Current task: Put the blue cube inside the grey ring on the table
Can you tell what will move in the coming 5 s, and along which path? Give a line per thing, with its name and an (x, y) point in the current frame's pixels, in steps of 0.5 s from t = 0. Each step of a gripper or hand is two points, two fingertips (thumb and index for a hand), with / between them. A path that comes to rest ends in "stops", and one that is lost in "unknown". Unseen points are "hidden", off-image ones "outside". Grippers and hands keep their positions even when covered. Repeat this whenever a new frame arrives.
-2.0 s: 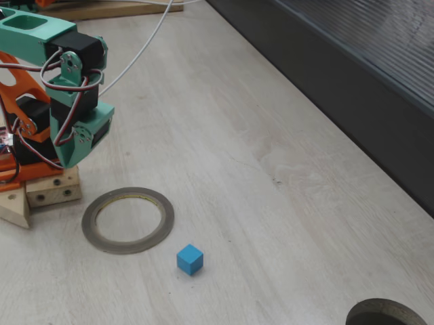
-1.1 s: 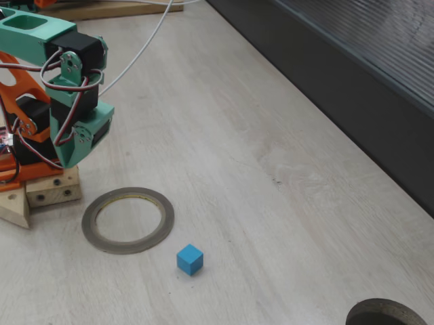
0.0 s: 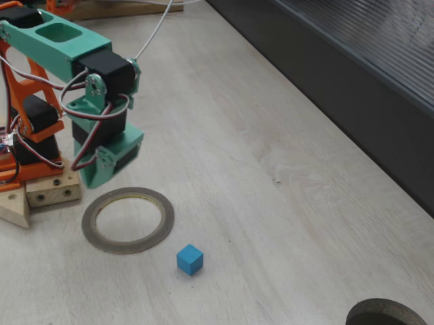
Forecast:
human hand on the right: outside (73, 2)/(80, 17) (68, 3)/(76, 18) (79, 3)/(85, 15) (87, 2)/(93, 13) (88, 2)/(93, 12) (88, 2)/(93, 11) (88, 2)/(93, 11) (86, 3)/(91, 13) (87, 4)/(89, 12) (85, 4)/(88, 12)
gripper: (89, 184)/(89, 185) (145, 238)/(145, 238) (140, 273)/(140, 274) (160, 287)/(160, 287) (160, 287)/(160, 288) (171, 279)/(171, 279) (178, 274)/(178, 274) (177, 274)/(177, 274) (179, 273)/(179, 273) (179, 273)/(181, 274) (159, 259)/(184, 277)

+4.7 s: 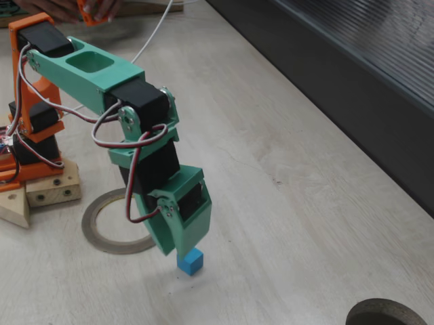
human hand on the right: (87, 4)/(88, 12) (84, 4)/(88, 12) (84, 4)/(90, 13) (86, 5)/(94, 16) (88, 5)/(92, 17) (90, 6)/(90, 18) (88, 6)/(93, 22) (92, 5)/(97, 22) (94, 4)/(97, 19) (91, 5)/(94, 21) (88, 7)/(91, 24)
gripper: (175, 271)/(189, 279) (159, 259)/(185, 277) (158, 258)/(184, 277) (159, 259)/(186, 277) (173, 278)/(201, 298) (174, 279)/(197, 295) (174, 278)/(179, 281) (176, 279)/(181, 283) (193, 292)/(198, 295) (193, 292)/(198, 295) (174, 278)/(181, 284)

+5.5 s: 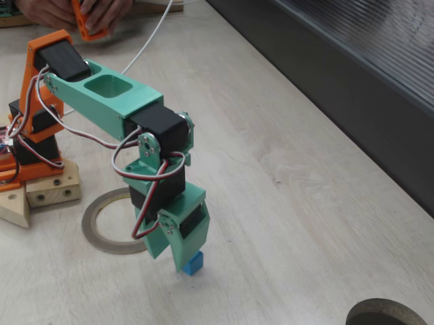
blue cube: (190, 259) (189, 260) (187, 260) (186, 260) (186, 259) (182, 256) (178, 247) (165, 214) (148, 201) hidden hidden
human hand on the left: (71, 12)/(79, 27) (72, 15)/(82, 30) (74, 18)/(85, 32) (77, 20)/(89, 35) (83, 19)/(96, 35) outside outside outside outside outside outside
human hand on the right: (84, 9)/(87, 26) (85, 11)/(88, 29) (86, 14)/(89, 31) (86, 14)/(91, 31) (86, 9)/(92, 23) (86, 5)/(91, 17) (86, 2)/(89, 12) outside outside outside (66, 3)/(67, 13)
gripper: (159, 266)/(182, 286) (158, 265)/(181, 285) (162, 276)/(185, 296) (162, 277)/(185, 297) (161, 278)/(178, 292) (161, 278)/(169, 285) (161, 278)/(169, 285) (172, 260)/(181, 266) (130, 229)/(138, 235) (98, 212)/(105, 218) (95, 211)/(102, 217)

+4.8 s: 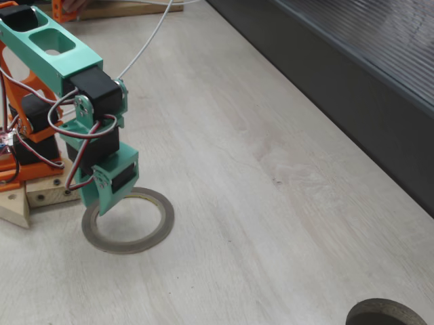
human hand on the right: (65, 2)/(67, 10) (67, 5)/(68, 17) (69, 6)/(69, 19) (72, 7)/(73, 20) (75, 6)/(77, 19) (73, 5)/(75, 18) (71, 5)/(73, 17) (69, 4)/(72, 17) (69, 5)/(72, 18) (68, 5)/(71, 17) outside
gripper: (95, 210)/(101, 217) (96, 217)/(103, 223) (99, 226)/(106, 232) (100, 226)/(106, 232) (114, 240)/(121, 245) (126, 230)/(133, 234) (125, 230)/(133, 235) (125, 231)/(132, 235) (107, 218)/(127, 232) (102, 214)/(130, 235) (98, 192)/(127, 215)

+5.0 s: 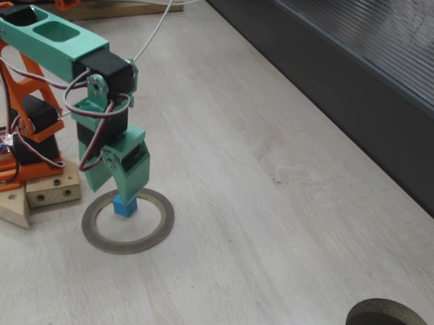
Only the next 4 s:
gripper: (98, 192)/(127, 215) (79, 169)/(107, 195) (79, 169)/(97, 186) (79, 168)/(79, 168) (66, 162)/(66, 162) (63, 162)/(63, 162) (63, 163)/(64, 163) (78, 176)/(79, 176) (79, 177)/(80, 177)

